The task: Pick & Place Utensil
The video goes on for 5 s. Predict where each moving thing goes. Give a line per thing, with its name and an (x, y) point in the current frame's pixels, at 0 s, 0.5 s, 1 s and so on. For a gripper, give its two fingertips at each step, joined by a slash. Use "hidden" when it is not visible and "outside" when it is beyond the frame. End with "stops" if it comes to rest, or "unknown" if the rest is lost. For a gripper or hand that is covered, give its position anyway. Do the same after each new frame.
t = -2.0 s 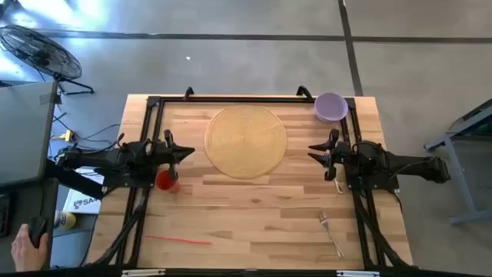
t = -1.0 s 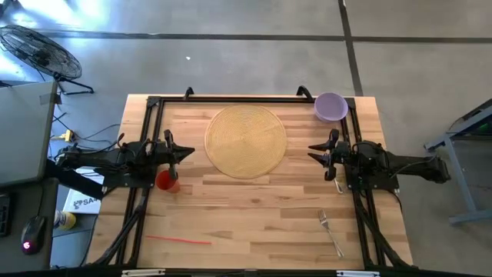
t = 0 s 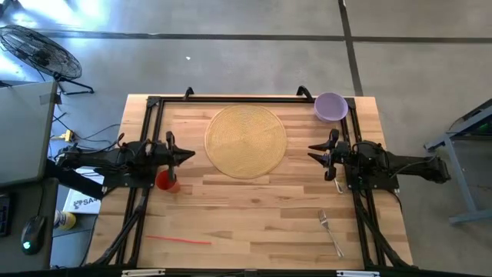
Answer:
red plastic cup: (168, 182) (168, 182) (168, 182) hidden hidden hidden hidden hidden hidden hidden (191, 188)
robot's left gripper: (195, 154)/(195, 154) (192, 149)/(192, 149) (193, 145)/(194, 150) (198, 152)/(199, 159) (186, 176)/(188, 182) (175, 178)/(179, 184) (173, 180)/(177, 187) (170, 183)/(174, 190) (177, 186)/(181, 192) (189, 190)/(191, 197) (198, 190)/(199, 198)

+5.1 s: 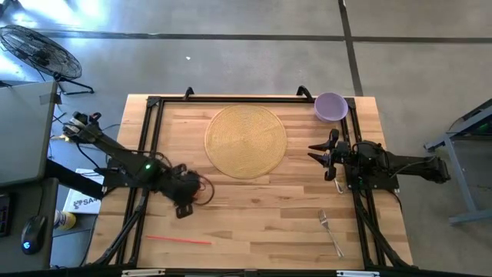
red plastic cup: (191, 188) (189, 189) (189, 189) (189, 189) (189, 189) (190, 190) (190, 190) (191, 188) (194, 187) (210, 168) (226, 149)
robot's left gripper: (195, 193)/(196, 201) (168, 216)/(169, 225) (169, 202)/(172, 214) (174, 193)/(182, 209) (184, 191)/(190, 207) (189, 188)/(195, 204) (190, 187)/(196, 203) (194, 180)/(202, 196) (198, 182)/(204, 194) (203, 176)/(209, 189) (231, 156)/(234, 171)

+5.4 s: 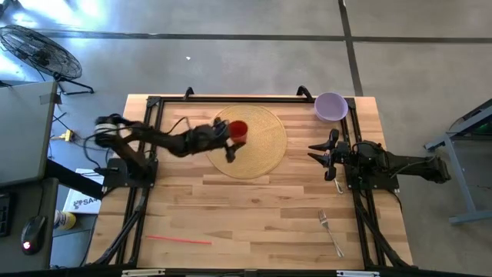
red plastic cup: (238, 133) (253, 116) (254, 105) (255, 117) (251, 119) stops
robot's left gripper: (242, 129)/(247, 142) (260, 110)/(264, 123) (253, 104)/(258, 114) (252, 116)/(257, 126) (249, 118)/(256, 130) (246, 120)/(252, 133) (240, 122)/(247, 135) (228, 135)/(233, 147) (225, 142)/(227, 155) (222, 142)/(224, 154) (220, 144)/(222, 157)
robot's right gripper: (308, 153)/(308, 148) (308, 153)/(308, 148) (308, 153)/(308, 147) (308, 153)/(308, 147) (308, 153)/(308, 147) (308, 153)/(308, 148) (308, 153)/(308, 148) (309, 151)/(310, 145) (307, 142)/(309, 137) (288, 146)/(293, 136) (262, 141)/(272, 128)

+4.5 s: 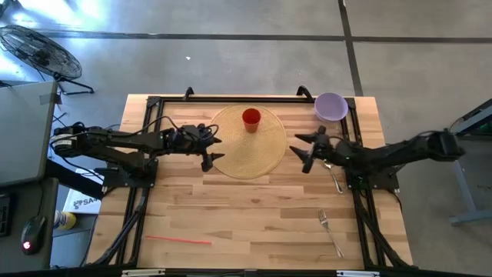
red plastic cup: (251, 120) (251, 120) (251, 120) (250, 120) (248, 121) (248, 120) (257, 111) (264, 106) stops
robot's right gripper: (288, 146)/(293, 136) (262, 141)/(272, 128) (249, 136)/(258, 122) (245, 128)/(255, 115) (240, 130)/(249, 116) (240, 126)/(249, 113) (249, 111)/(259, 102) (257, 106)/(269, 100) (257, 108)/(270, 102) (256, 110)/(271, 104) (260, 113)/(276, 106)

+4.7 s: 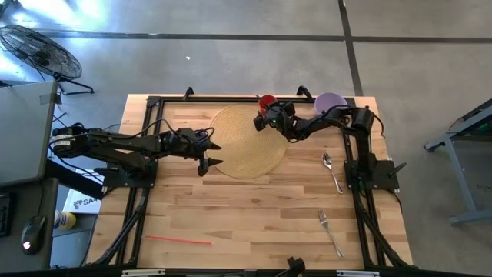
purple bowl: (331, 107) (331, 107) (331, 107) (331, 107) (331, 108) (332, 108) (333, 107) (328, 112) (309, 135) (287, 143) (253, 138)
robot's left gripper: (221, 149)/(223, 161) (221, 149)/(223, 161) (220, 149)/(222, 162) (220, 150)/(222, 162) (220, 150)/(222, 162) (220, 150)/(222, 162) (220, 150)/(222, 161) (219, 150)/(221, 162) (219, 151)/(221, 162) (215, 149)/(217, 161) (208, 145)/(211, 157)
robot's right gripper: (257, 112)/(272, 104) (264, 114)/(279, 106) (296, 101)/(311, 97) (307, 104)/(320, 102) (310, 106)/(319, 106) (314, 106)/(315, 106) (315, 107)/(315, 107) (310, 114)/(310, 114) (294, 147)/(294, 147) (273, 158)/(274, 158) (239, 150)/(239, 150)

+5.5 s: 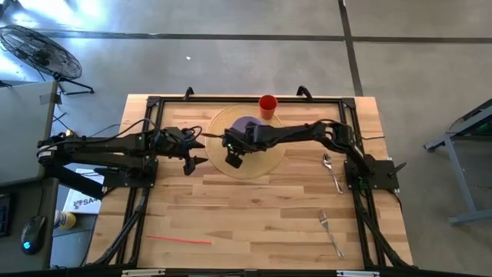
metal fork: (331, 233) (331, 233) (331, 233) (331, 233) (331, 233) (331, 233) (331, 233) (331, 233) (325, 229) (302, 207) (285, 191)
robot's left gripper: (205, 147)/(207, 159) (205, 148)/(208, 159) (205, 149)/(208, 160) (209, 156)/(210, 169) (209, 157)/(210, 169) (210, 157)/(210, 170) (210, 157)/(211, 169) (211, 157)/(212, 168) (217, 151)/(219, 163) (231, 154)/(234, 165) (250, 156)/(255, 166)
robot's right gripper: (236, 145)/(237, 145) (236, 145)/(237, 143) (234, 145)/(237, 140) (273, 170)/(275, 163) (311, 206)/(314, 199) (325, 224)/(329, 218) (329, 234)/(333, 227) (330, 236)/(333, 231) (321, 228)/(322, 228) (291, 197)/(291, 196) (273, 181)/(274, 180)

